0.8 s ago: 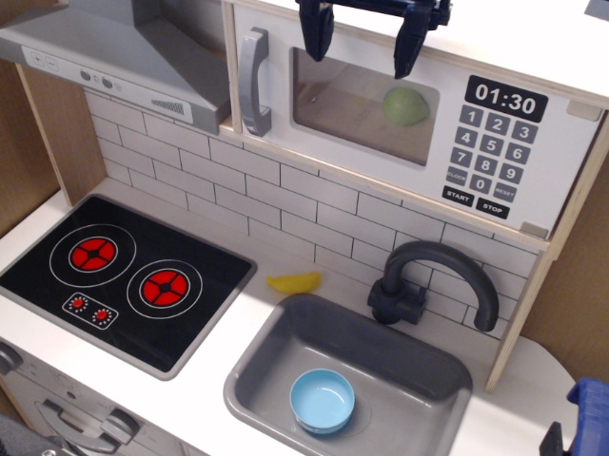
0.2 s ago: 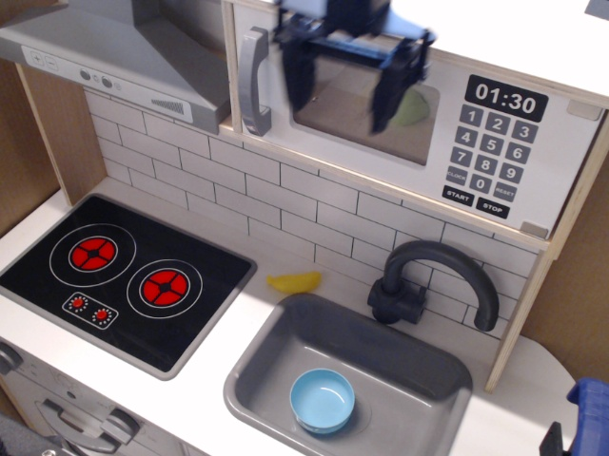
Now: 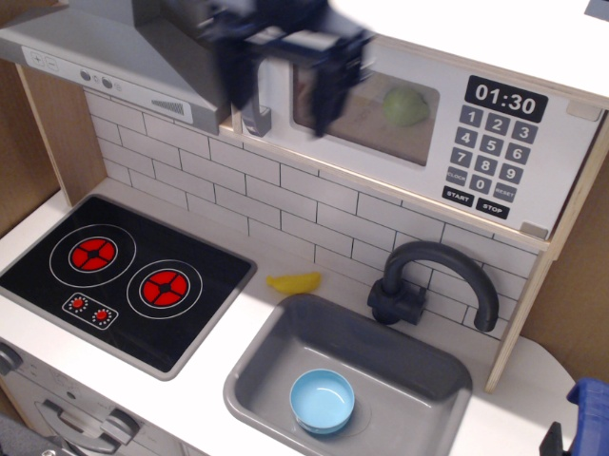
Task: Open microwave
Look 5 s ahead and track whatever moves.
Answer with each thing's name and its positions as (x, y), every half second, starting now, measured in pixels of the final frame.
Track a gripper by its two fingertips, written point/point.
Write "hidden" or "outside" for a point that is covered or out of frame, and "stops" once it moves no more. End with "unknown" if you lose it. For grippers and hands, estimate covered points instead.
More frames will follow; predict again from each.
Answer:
white microwave door: (405, 124) (405, 124) (405, 124) (405, 124) (405, 124) (404, 126) (398, 133) (391, 139) (390, 141) (390, 141) (386, 178)
black robot gripper: (240, 111)/(319, 137) (184, 142)/(256, 169) (185, 111)/(251, 132) (207, 99)/(264, 117) (224, 93)/(265, 107) (215, 103)/(241, 112) (146, 130)/(190, 146) (76, 157)/(139, 180) (71, 121)/(141, 135) (115, 90)/(185, 98) (177, 141)/(247, 160)

